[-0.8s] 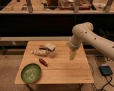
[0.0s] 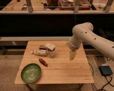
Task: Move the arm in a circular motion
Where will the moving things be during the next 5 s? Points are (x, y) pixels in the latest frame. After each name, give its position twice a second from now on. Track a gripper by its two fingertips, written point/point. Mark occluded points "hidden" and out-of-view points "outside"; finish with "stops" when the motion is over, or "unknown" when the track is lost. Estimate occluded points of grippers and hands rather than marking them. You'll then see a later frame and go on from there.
robot's right gripper: (70, 59)/(66, 46) (70, 59)/(66, 46) (70, 59)/(66, 46) (60, 60)/(55, 48) (52, 55)/(47, 44) (58, 53)/(54, 42) (69, 53)/(66, 42) (75, 58)/(72, 47) (69, 67)/(65, 54) (58, 64)/(54, 51) (51, 56)/(48, 45)

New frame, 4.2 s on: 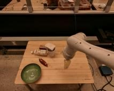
robot's right gripper: (65, 67)/(61, 54) (53, 60)/(49, 48) (51, 55)/(49, 44) (61, 53)/(60, 42) (70, 55)/(69, 45) (71, 61)/(70, 50) (67, 68)/(66, 55) (55, 64)/(53, 52) (51, 55)/(50, 44) (59, 53)/(59, 43) (69, 55)/(70, 45)

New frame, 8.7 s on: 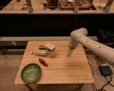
robot's right gripper: (68, 55)/(69, 45) (64, 61)/(65, 50) (59, 59)/(59, 48) (54, 53)/(55, 43) (60, 53)/(62, 43) (67, 50)/(69, 45) (72, 52)/(72, 51) (74, 63)/(74, 62) (72, 74)/(74, 72) (65, 73)/(66, 70) (55, 64)/(56, 62)

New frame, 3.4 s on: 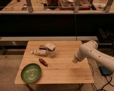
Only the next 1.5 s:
robot's right gripper: (73, 61)/(74, 60) (73, 73)/(74, 71) (67, 74)/(68, 72) (56, 65)/(57, 63)

